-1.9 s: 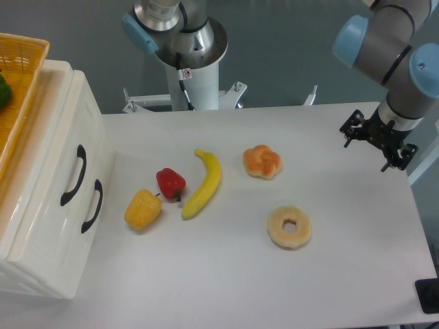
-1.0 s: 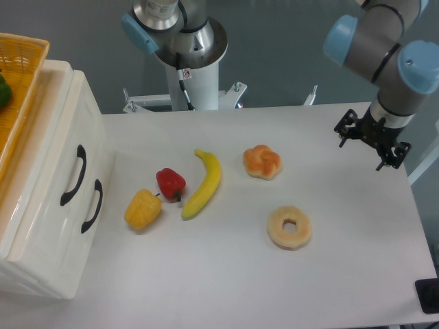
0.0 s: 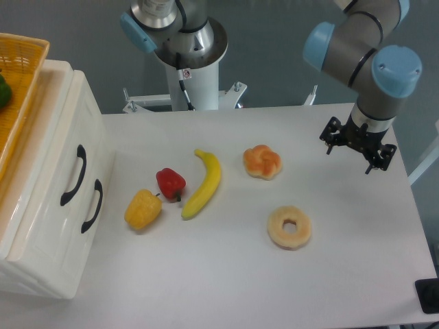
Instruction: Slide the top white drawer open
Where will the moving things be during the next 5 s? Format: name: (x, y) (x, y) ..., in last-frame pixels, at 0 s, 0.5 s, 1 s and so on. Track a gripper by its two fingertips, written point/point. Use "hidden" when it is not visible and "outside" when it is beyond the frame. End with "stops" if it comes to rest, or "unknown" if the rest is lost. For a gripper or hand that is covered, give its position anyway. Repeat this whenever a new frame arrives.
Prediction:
gripper: (368, 169)/(332, 151) (343, 178)/(307, 162) (313, 182)/(274, 174) (266, 197)/(226, 191) (213, 201)/(174, 191) (172, 197)/(131, 185) (143, 189)/(102, 174) (124, 185)/(83, 168) (119, 186)/(77, 168) (114, 187)/(73, 170) (114, 190)/(74, 173)

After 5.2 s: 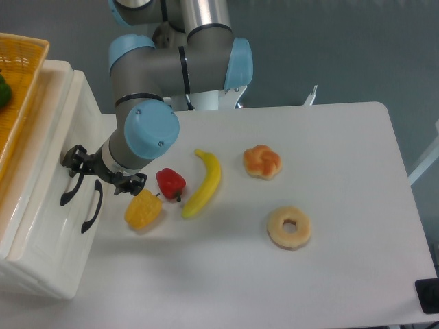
top white drawer: (14, 175) (14, 175) (14, 175) (14, 176) (17, 176) (26, 177) (37, 178) (45, 179) (55, 180) (67, 180) (78, 180)
gripper: (115, 190)/(75, 173) (117, 192)/(77, 175) (120, 192)/(80, 174) (120, 192)/(80, 175) (123, 194)/(83, 177) (135, 197)/(95, 180) (146, 199)/(105, 183) (155, 199)/(115, 184) (167, 200)/(127, 186) (179, 201)/(139, 187) (191, 200)/(151, 187)

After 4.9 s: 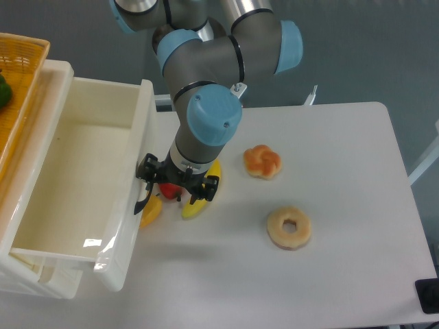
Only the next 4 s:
top white drawer: (77, 180) (88, 179) (97, 179) (101, 178) (94, 180) stops
gripper: (190, 200)/(150, 187) (203, 198)/(163, 185) (212, 197)/(173, 184) (217, 195)/(177, 183) (204, 198)/(165, 185) (205, 199)/(166, 186) (215, 199)/(176, 187) (272, 192)/(232, 185) (319, 188)/(279, 175)

